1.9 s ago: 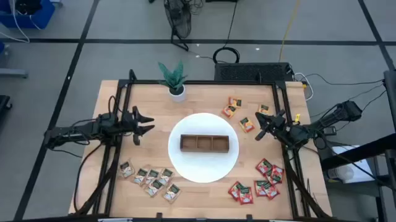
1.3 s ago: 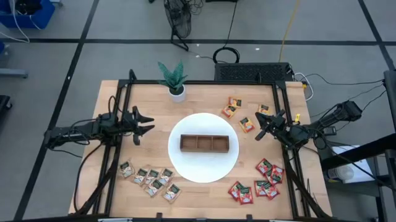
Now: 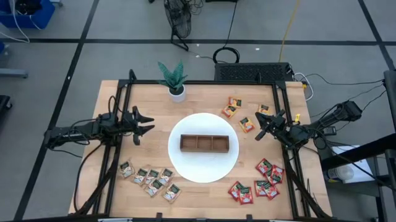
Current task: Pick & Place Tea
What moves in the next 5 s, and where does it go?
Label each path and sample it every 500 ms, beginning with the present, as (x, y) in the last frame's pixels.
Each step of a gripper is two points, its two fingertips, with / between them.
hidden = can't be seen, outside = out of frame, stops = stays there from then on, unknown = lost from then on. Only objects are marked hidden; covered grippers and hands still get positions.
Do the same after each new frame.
robot's right gripper: (255, 113)/(255, 113) (255, 113)/(255, 113) (255, 113)/(255, 113) (255, 113)/(255, 113) (255, 113)/(255, 113) (255, 113)/(255, 113) (255, 113)/(255, 113) (255, 113)/(255, 113) (256, 111)/(257, 111) (255, 112)/(255, 112) (244, 107)/(249, 102)

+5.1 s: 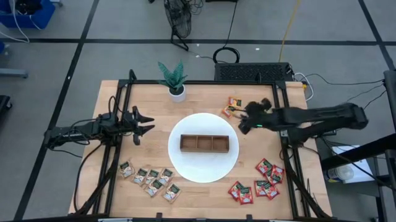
robot's right gripper: (240, 113)/(246, 108) (243, 128)/(249, 124) (245, 128)/(251, 124) (248, 129)/(253, 126) (244, 126)/(244, 125) (220, 132)/(220, 131) (215, 140)/(216, 137) (213, 142)/(215, 133) (214, 135)/(213, 126) (212, 139)/(210, 131) (215, 140)/(214, 135)

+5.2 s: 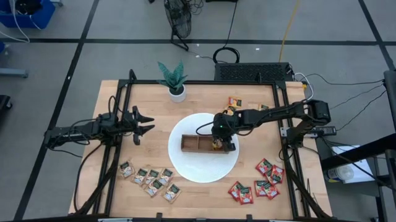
robot's right gripper: (215, 139)/(215, 137) (217, 135)/(217, 135) (222, 133)/(222, 133) (223, 139)/(223, 139) (224, 135)/(224, 135) (224, 136)/(224, 136) (222, 139)/(222, 139) (222, 137)/(222, 137) (222, 137)/(222, 136) (222, 135)/(223, 130) (245, 121)/(248, 116)

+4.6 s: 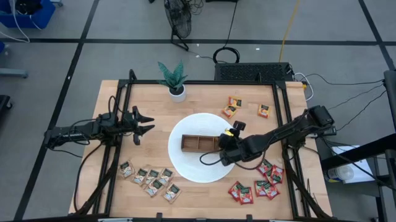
yellow tea bag: (264, 111) (264, 111) hidden hidden (264, 111) (264, 112) (260, 111) (240, 118) (220, 135) (217, 141) (217, 142)
robot's right gripper: (223, 133)/(225, 128) (252, 120)/(255, 116) (257, 118)/(261, 115) (256, 113)/(260, 110) (255, 114)/(262, 111) (261, 116)/(263, 115) (256, 113)/(256, 113) (232, 123)/(232, 123) (216, 147)/(216, 147) (216, 147)/(217, 146) (215, 146)/(217, 139)

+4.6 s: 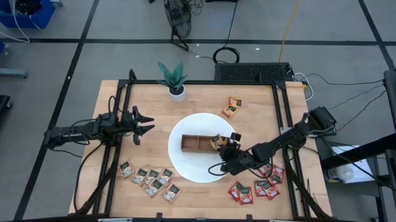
robot's right gripper: (216, 147)/(217, 145) (215, 143)/(217, 137) (217, 138)/(218, 132) (219, 140)/(219, 135) (216, 144)/(216, 143) (219, 149)/(219, 149) (221, 150)/(221, 150) (220, 143)/(220, 143) (218, 141)/(218, 141) (222, 131)/(222, 131) (233, 105)/(238, 100)

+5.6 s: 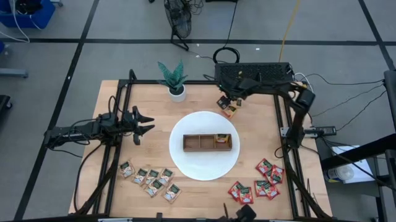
yellow tea bag: (235, 102) (235, 102) hidden hidden hidden (221, 124) (219, 134) (219, 139) (220, 138) hidden hidden
robot's right gripper: (224, 99)/(230, 93) (231, 103)/(238, 98) (235, 103)/(241, 98) (236, 104)/(239, 101) (240, 102)/(240, 102) (221, 128)/(221, 128) (219, 139)/(219, 139) (219, 141)/(221, 136) (214, 144)/(215, 141) (221, 145)/(221, 145) (222, 146)/(222, 146)

